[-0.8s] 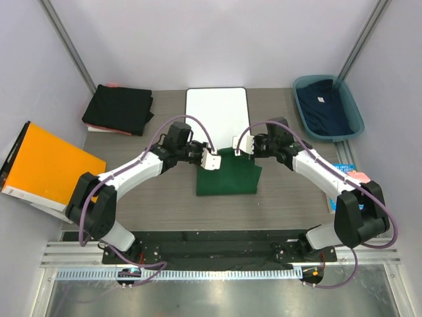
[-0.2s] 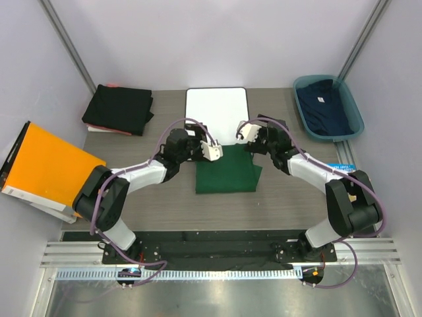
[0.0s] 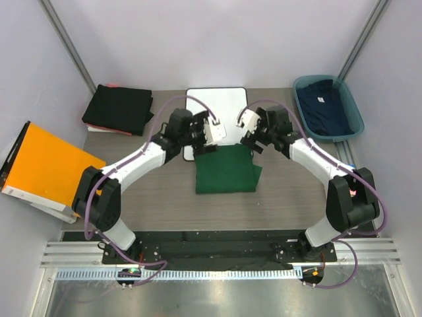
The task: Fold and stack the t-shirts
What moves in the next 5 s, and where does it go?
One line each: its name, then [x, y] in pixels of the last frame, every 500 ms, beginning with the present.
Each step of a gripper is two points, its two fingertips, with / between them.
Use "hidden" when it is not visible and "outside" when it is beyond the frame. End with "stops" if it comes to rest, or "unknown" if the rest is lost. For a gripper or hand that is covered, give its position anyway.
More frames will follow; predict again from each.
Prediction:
green t-shirt: [226, 169] [226, 169] [226, 169] [227, 169] [232, 171] [234, 172] [234, 172] [233, 168] [220, 154] [186, 126] [158, 107]
robot's left gripper: [206, 122]/[212, 144] [188, 172]/[201, 179] [189, 174]/[204, 176] [205, 161]/[217, 162] [209, 164]/[221, 164] [205, 173]/[217, 173] [209, 175]/[222, 177] [220, 180]/[221, 180] [208, 143]/[208, 144] [172, 125]/[172, 125] [146, 91]/[146, 91]
robot's right gripper: [252, 143]/[263, 123] [251, 162]/[264, 156] [248, 153]/[260, 148] [248, 155]/[259, 150] [248, 153]/[259, 148] [253, 173]/[263, 168] [249, 177]/[258, 172] [245, 177]/[253, 171] [255, 176]/[264, 164] [269, 164]/[279, 149] [271, 162]/[281, 147]

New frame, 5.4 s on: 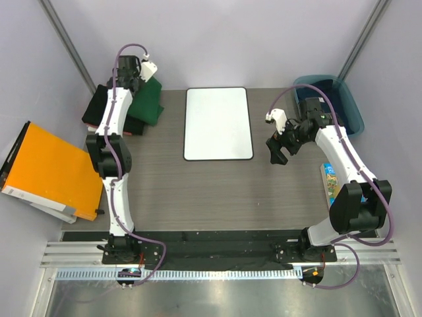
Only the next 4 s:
green t-shirt: [141, 100] [133, 100] [145, 97] [148, 99] [148, 101] [139, 104] [130, 107] [125, 107] [123, 107]
robot's left gripper: [129, 89]/[129, 89] [116, 90]/[116, 90] [141, 85]/[141, 85] [138, 87]/[138, 87] [133, 87]/[134, 88] [122, 88]/[123, 89] [115, 91]/[117, 93] [89, 86]/[104, 101] [105, 96]/[122, 109]
robot's right gripper: [271, 162]/[282, 146] [271, 157]/[282, 141] [270, 156]/[281, 141] [270, 155]/[280, 140] stops

